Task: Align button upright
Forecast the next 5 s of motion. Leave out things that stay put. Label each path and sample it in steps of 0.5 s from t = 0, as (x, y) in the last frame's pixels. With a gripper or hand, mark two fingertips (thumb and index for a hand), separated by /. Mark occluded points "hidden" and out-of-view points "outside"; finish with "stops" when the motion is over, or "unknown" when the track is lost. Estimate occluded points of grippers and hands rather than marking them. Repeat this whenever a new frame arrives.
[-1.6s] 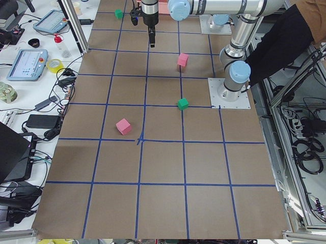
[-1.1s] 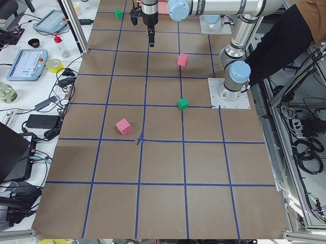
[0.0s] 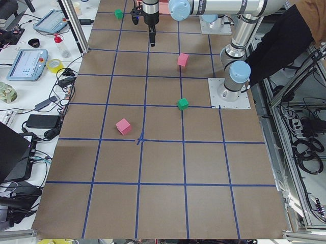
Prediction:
person's hand: outside outside outside outside outside outside (260, 41)/(263, 45) (270, 78)/(274, 82) (281, 122)/(285, 126) (295, 179)/(299, 184) (303, 213)/(307, 219)
robot's right gripper: (151, 0)/outside (152, 3)/outside (153, 4)/outside (154, 5)/outside (153, 5)/outside (153, 5)/outside (154, 6)/(154, 1) (155, 6)/(155, 3) (154, 3)/(155, 1) outside outside

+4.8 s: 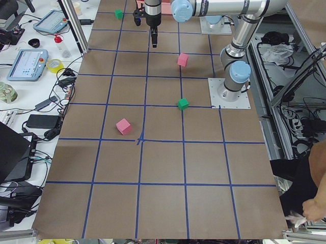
robot's right gripper: outside (144, 13)/(145, 10) (145, 38)/(145, 35) (145, 48)/(145, 45) (146, 51)/(146, 48) (147, 52)/(146, 47) (147, 40)/(146, 34) (149, 9)/(149, 3) outside stops

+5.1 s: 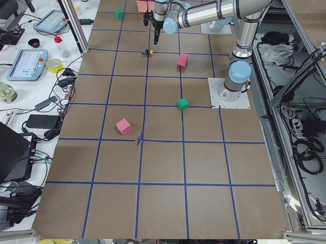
yellow-capped push button: (147, 52) (147, 52) (147, 52) (147, 52) (147, 52) (147, 52) (147, 52) (147, 52) (146, 50) (145, 48) (144, 46)
robot's left gripper: (156, 44)/(157, 35) (157, 48)/(160, 38) (157, 51)/(159, 42) (154, 52)/(156, 43) (153, 55)/(154, 46) (151, 56)/(153, 48) (151, 56)/(153, 49) (150, 55)/(151, 49) (150, 55)/(151, 50) (149, 52)/(150, 49) (146, 47)/(148, 45)

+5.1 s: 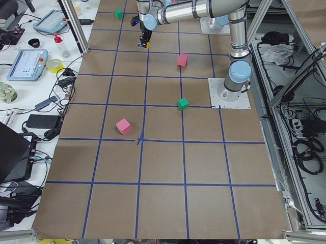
yellow-capped push button: (144, 45) (147, 46) (149, 47) (151, 48) (148, 51) (146, 54) (145, 56) (146, 56) (147, 56) stops
robot's left gripper: (146, 48)/(148, 46) (143, 51)/(146, 50) (148, 49)/(152, 48) (150, 54)/(155, 53) (146, 60)/(151, 59) (145, 58)/(149, 58) (143, 57)/(148, 57) (144, 56)/(148, 56) stops

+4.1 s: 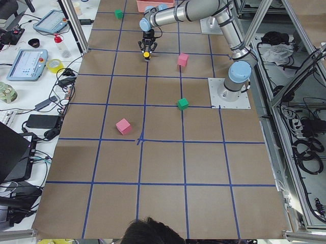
robot's left gripper: (145, 57)/(149, 58) (145, 57)/(150, 57) (146, 56)/(150, 57) (145, 54)/(153, 54) (145, 47)/(153, 48) (144, 43)/(152, 45) (143, 44)/(152, 45) (143, 44)/(149, 41) (139, 39)/(140, 30) (141, 38)/(139, 27) (146, 40)/(146, 29)

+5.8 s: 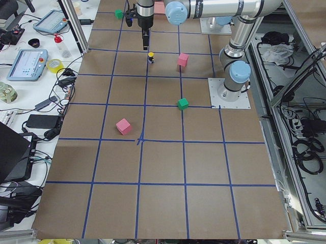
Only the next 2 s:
robot's left gripper: (146, 50)/(145, 39) (149, 48)/(148, 37) (149, 48)/(149, 37) (152, 49)/(151, 38) (153, 49)/(152, 38)

